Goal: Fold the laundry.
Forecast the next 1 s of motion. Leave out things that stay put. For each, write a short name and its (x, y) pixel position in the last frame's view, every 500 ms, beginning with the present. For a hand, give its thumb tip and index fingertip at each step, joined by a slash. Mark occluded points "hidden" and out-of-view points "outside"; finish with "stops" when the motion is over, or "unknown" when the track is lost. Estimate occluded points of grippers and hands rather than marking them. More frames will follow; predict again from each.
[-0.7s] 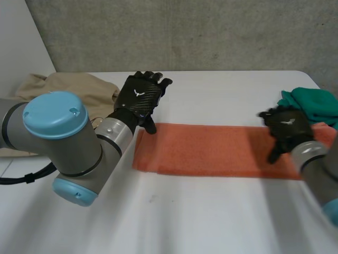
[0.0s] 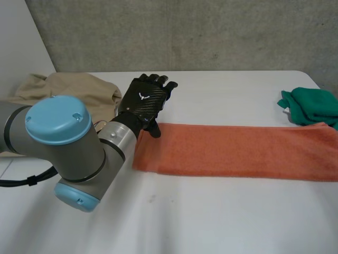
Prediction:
orange towel: (246, 151) (238, 149) (193, 147)
left robot hand: (157, 135)/(176, 84) (142, 132)/(159, 79) (93, 117)/(101, 59)

